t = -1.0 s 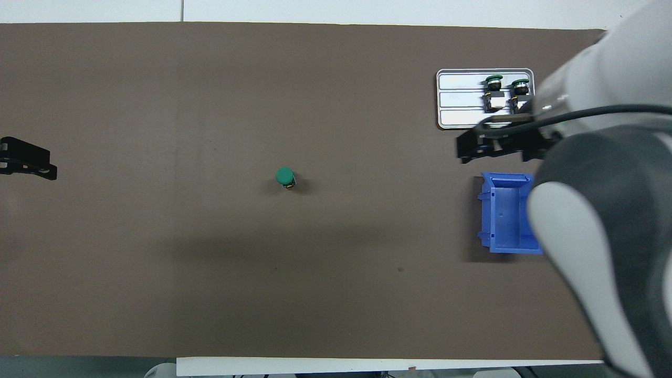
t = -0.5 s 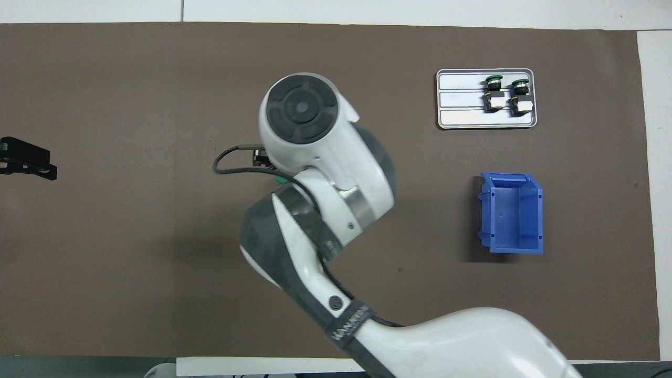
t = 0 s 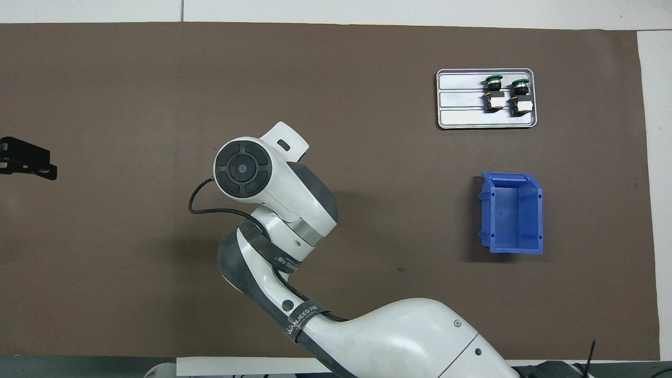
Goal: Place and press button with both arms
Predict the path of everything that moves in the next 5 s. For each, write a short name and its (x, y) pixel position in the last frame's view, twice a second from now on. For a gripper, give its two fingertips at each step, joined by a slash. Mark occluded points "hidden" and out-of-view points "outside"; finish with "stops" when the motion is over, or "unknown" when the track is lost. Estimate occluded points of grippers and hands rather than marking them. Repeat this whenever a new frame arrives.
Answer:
green push button: hidden hidden hidden hidden (504, 151) (533, 183) (523, 193) (518, 195) (522, 192) (533, 188) (537, 186)
robot's left gripper: (48, 173)/outside (46, 173)/outside (42, 173)/outside (35, 173)/outside (44, 173)/outside (37, 174)/outside stops
robot's right gripper: (296, 174)/(256, 177) (303, 176)/(266, 182) (297, 177)/(281, 181) (327, 158)/(312, 161) (504, 157)/(489, 161) (534, 193)/(519, 195) (519, 197)/(506, 199) (519, 200)/(501, 202) (526, 197)/(504, 199) (536, 196)/(504, 201) (548, 194)/(511, 200)

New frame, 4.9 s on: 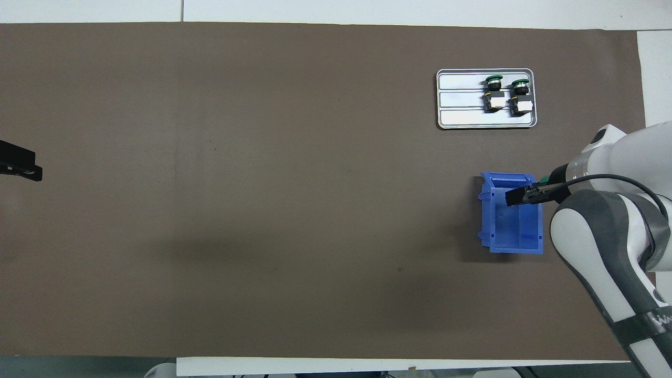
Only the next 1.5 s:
green push button: (543, 185) (504, 192) stops
robot's right gripper: (549, 194)/(510, 200) (542, 195)/(517, 199) (576, 186)/(531, 193) outside/(627, 167)

